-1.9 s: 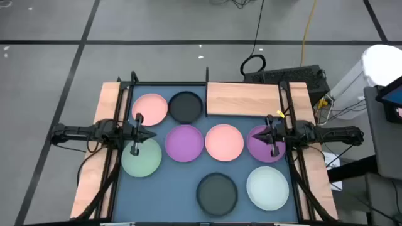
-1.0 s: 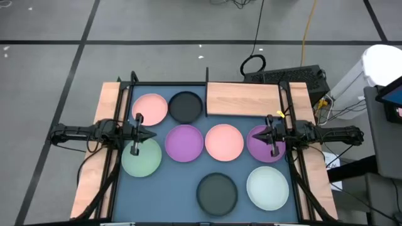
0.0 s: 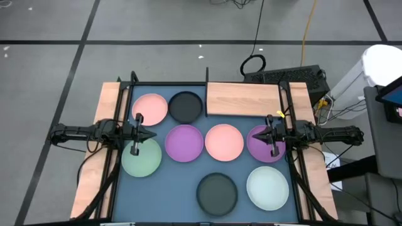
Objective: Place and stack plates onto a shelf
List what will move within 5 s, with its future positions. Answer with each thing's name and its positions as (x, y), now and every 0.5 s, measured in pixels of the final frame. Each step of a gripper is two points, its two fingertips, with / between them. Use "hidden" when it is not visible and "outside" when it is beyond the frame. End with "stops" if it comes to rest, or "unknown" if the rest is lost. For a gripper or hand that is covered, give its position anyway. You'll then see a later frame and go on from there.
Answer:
robot's left gripper: (157, 135)/(157, 135) (157, 135)/(157, 135) (157, 135)/(157, 135) (157, 135)/(157, 135) (157, 135)/(157, 135) (157, 135)/(157, 135) (157, 135)/(157, 135) (157, 135)/(157, 135) (157, 135)/(157, 135) (157, 133)/(157, 133) (154, 127)/(154, 127)
robot's right gripper: (252, 136)/(252, 136) (252, 136)/(252, 136) (252, 136)/(252, 136) (252, 136)/(252, 136) (252, 136)/(252, 136) (253, 135)/(253, 135) (254, 133)/(254, 133) (249, 128)/(249, 128) (245, 124)/(245, 124) stops

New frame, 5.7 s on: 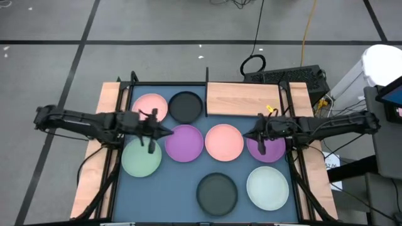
pink plate: (224, 143) (224, 143) (224, 143) (225, 142) (228, 138) (228, 138) (230, 133) (233, 123) (241, 102) (251, 89) (257, 87)
robot's left gripper: (175, 133)/(175, 133) (187, 138)/(187, 138) stops
robot's right gripper: (243, 135)/(243, 135) (239, 155)/(239, 154) (237, 158)/(236, 153) (237, 156)/(236, 153) (236, 154)/(236, 154) (236, 156)/(236, 156) (233, 154)/(233, 154) (238, 143)/(238, 143) (242, 121)/(242, 121) (246, 106)/(246, 106) (248, 103)/(248, 103)

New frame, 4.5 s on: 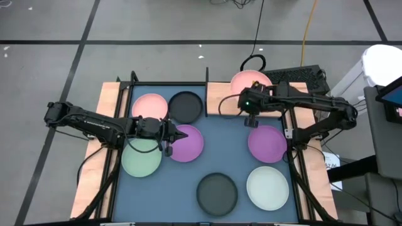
pink plate: (251, 89) (257, 87) (262, 90) (265, 94) (266, 98) stops
robot's left gripper: (188, 136)/(188, 136) (188, 136)/(188, 136) (188, 136)/(188, 136) (188, 136)/(188, 136) (189, 135)/(189, 135) (189, 135)/(189, 135) (189, 135)/(189, 135) (189, 135)/(189, 135) (189, 135)/(189, 135) (182, 120)/(183, 120) (172, 111)/(175, 113)
robot's right gripper: (246, 106)/(246, 106) (248, 103)/(248, 103) (250, 104)/(250, 104) (254, 107)/(254, 107) (255, 110)/(255, 110) (255, 110)/(255, 110) (254, 110)/(254, 110) (254, 110)/(255, 109) (253, 111)/(255, 109) (252, 114)/(253, 112) (253, 119)/(254, 116)

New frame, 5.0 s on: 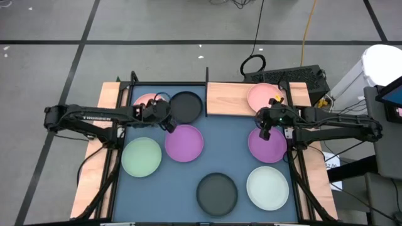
pink plate: (150, 109) (150, 109) (150, 109) (150, 109) (150, 109) (150, 109) (150, 109) (150, 109) (150, 107) (155, 99) (172, 89)
robot's left gripper: (172, 111)/(175, 113) (163, 110)/(166, 112) (151, 115)/(153, 117) (153, 122)/(155, 124) (158, 122)/(160, 124) (160, 121)/(162, 124) (158, 116)/(164, 122) (156, 119)/(160, 124) (158, 122)/(158, 122) (162, 115)/(162, 115) (174, 103)/(174, 103)

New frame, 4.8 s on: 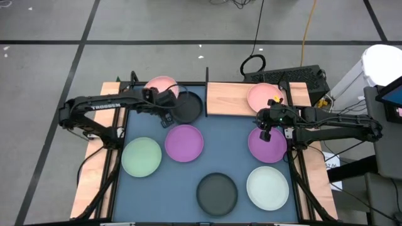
pink plate: (161, 92) (185, 86) (207, 81) (222, 85) (236, 88) (239, 92) (235, 94) (230, 96) stops
robot's left gripper: (168, 108)/(168, 109) (183, 101)/(183, 101) (207, 100)/(207, 101) (223, 106)/(223, 106) (232, 106)/(232, 107) (233, 111)/(233, 111) (229, 111)/(229, 111) (224, 113)/(224, 114) (226, 113)/(225, 113) (225, 109)/(225, 109) (221, 111)/(221, 111)

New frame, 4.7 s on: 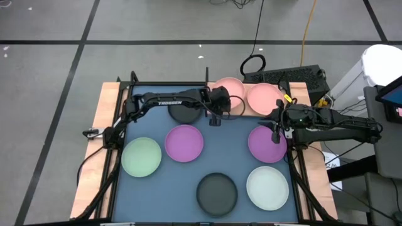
robot's left gripper: (224, 109)/(224, 110) (222, 111)/(222, 112) (224, 111)/(223, 111) (225, 109)/(225, 112) (225, 108)/(225, 111) (226, 102)/(226, 105) (223, 102)/(224, 105) (221, 105)/(222, 108) (224, 100)/(225, 103) (209, 99)/(211, 102) (200, 105)/(201, 108)
robot's right gripper: (258, 122)/(258, 119) (258, 122)/(258, 119) (258, 122)/(258, 119) (258, 122)/(258, 119) (258, 122)/(258, 119) (256, 115)/(258, 112) (251, 118)/(252, 115) (251, 119)/(252, 116) (251, 116)/(252, 114) (254, 106)/(256, 104) (248, 93)/(248, 93)

